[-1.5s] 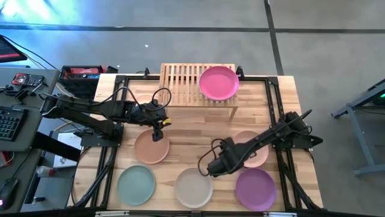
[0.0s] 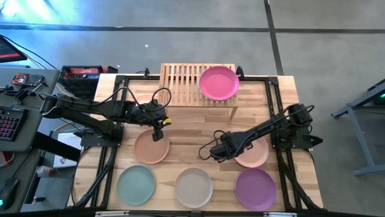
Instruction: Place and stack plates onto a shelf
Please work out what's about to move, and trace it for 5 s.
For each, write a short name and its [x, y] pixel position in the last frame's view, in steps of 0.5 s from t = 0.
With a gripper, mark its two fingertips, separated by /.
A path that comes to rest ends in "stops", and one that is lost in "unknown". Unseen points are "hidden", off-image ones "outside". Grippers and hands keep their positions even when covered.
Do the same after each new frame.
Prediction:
light pink plate: [250, 149] [250, 149] [249, 149] [249, 143] [250, 126] [251, 110] [256, 83] [250, 70] [236, 71] [222, 72] [217, 75]
robot's left gripper: [170, 120]/[171, 123] [170, 120]/[171, 123] [170, 120]/[171, 123] [170, 120]/[171, 123] [170, 120]/[170, 123] [170, 119]/[171, 123] [170, 117]/[170, 120] [169, 111]/[170, 114] [168, 107]/[169, 109] stops
robot's right gripper: [231, 154]/[234, 152] [232, 155]/[235, 154] [235, 156]/[235, 156] [233, 151]/[233, 151] [235, 145]/[235, 145] [234, 124]/[234, 124] [245, 91]/[245, 91] [232, 67]/[232, 67] [228, 67]/[228, 67] [224, 83]/[224, 83] [222, 92]/[222, 92]

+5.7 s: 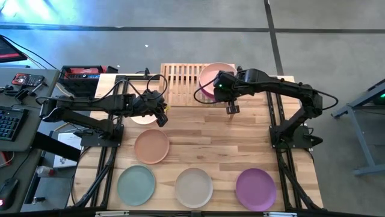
robot's left gripper: [167, 105]/[169, 107] [167, 105]/[169, 107] [167, 105]/[169, 107] [167, 105]/[169, 107] [168, 107]/[169, 109] [163, 122]/[165, 125] [162, 134]/[163, 137] [161, 140]/[162, 143] [159, 145]/[160, 147] stops
robot's right gripper: [223, 96]/[223, 96] [222, 97]/[222, 97] [219, 96]/[218, 92] [219, 101]/[219, 96] [223, 114]/[224, 110] [222, 130]/[225, 128] [223, 157]/[227, 155] [229, 175]/[233, 175] [235, 186]/[239, 186] stops

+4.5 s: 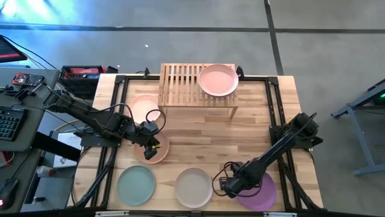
purple plate: [256, 189] [256, 188] [256, 186] [253, 174] [250, 159] [249, 138] [250, 111] [251, 84] [242, 72] [228, 72] [219, 74]
robot's left gripper: [160, 144]/[161, 146] [160, 144]/[161, 146] [160, 143]/[161, 146] [160, 143]/[161, 145] [160, 142]/[161, 145] [161, 140]/[162, 143] [163, 137]/[164, 140] [165, 136]/[166, 138] [166, 132]/[167, 134] stops
robot's right gripper: [233, 188]/[237, 188] [234, 187]/[238, 187] [237, 189]/[237, 189] [233, 180]/[233, 180] [242, 166]/[242, 166] [234, 149]/[234, 149] [231, 129]/[231, 129] [239, 99]/[239, 99] [233, 79]/[233, 79] [227, 81]/[227, 81] [226, 91]/[226, 91]

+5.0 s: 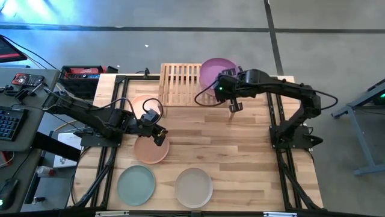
robot's left gripper: [166, 130]/[168, 132] [166, 129]/[168, 131] [166, 129]/[168, 131] [166, 129]/[168, 131] [166, 129]/[168, 131] [160, 130]/[162, 132] [150, 128]/[152, 130] [144, 123]/[146, 126] [139, 126]/[141, 128] [140, 123]/[141, 126] [143, 121]/[144, 124]

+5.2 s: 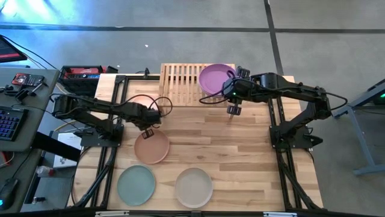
cream plate: [145, 109] [145, 109] [147, 107] [147, 107] [146, 107] [145, 98] [143, 87] [145, 73] [160, 59] [175, 69] [180, 75]
robot's left gripper: [145, 121]/[146, 124] [147, 120]/[148, 123] [148, 121]/[149, 124] [149, 121]/[149, 122] [149, 121]/[149, 122] [147, 118]/[147, 118] [146, 111]/[146, 111] [151, 89]/[151, 89] [163, 78]/[163, 78] [172, 87]/[172, 87] [172, 93]/[172, 93]

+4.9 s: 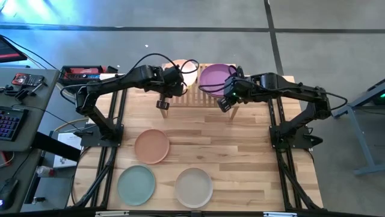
robot's left gripper: [173, 91]/[173, 91] [172, 96]/[172, 96] [172, 94]/[172, 95] [173, 96]/[172, 98] [172, 95]/[172, 98] [166, 92]/[166, 95] [157, 95]/[158, 97] [147, 100]/[148, 103] [142, 113]/[143, 115] [145, 118]/[146, 120] [145, 121]/[146, 123]
robot's right gripper: [225, 96]/[229, 93] [225, 96]/[229, 93] [225, 96]/[229, 93] [224, 99]/[228, 96] [222, 108]/[226, 105] [217, 131]/[221, 128] [211, 150]/[214, 146] [205, 161]/[208, 157] [201, 166]/[203, 162] [199, 168]/[201, 163] [197, 170]/[198, 166]

